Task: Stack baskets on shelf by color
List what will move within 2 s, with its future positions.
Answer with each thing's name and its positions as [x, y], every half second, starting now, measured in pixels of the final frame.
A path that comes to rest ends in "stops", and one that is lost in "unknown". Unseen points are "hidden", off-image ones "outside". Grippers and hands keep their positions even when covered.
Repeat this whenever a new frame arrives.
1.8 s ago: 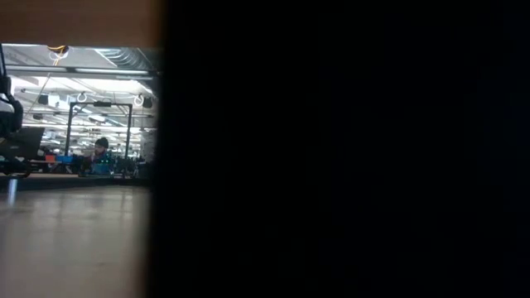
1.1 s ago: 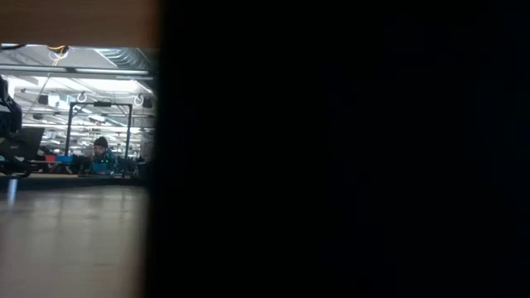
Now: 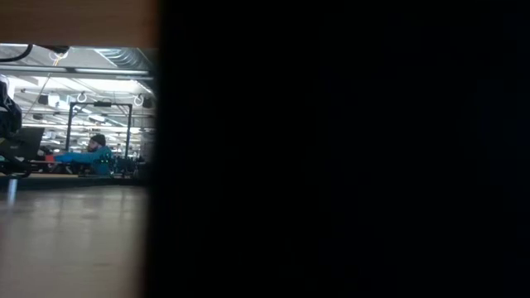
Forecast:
small orange basket: [50, 158] [60, 153] [76, 163] [85, 170] [84, 172]
small blue basket: [64, 159] [74, 156] [89, 164] [98, 170] [98, 172]

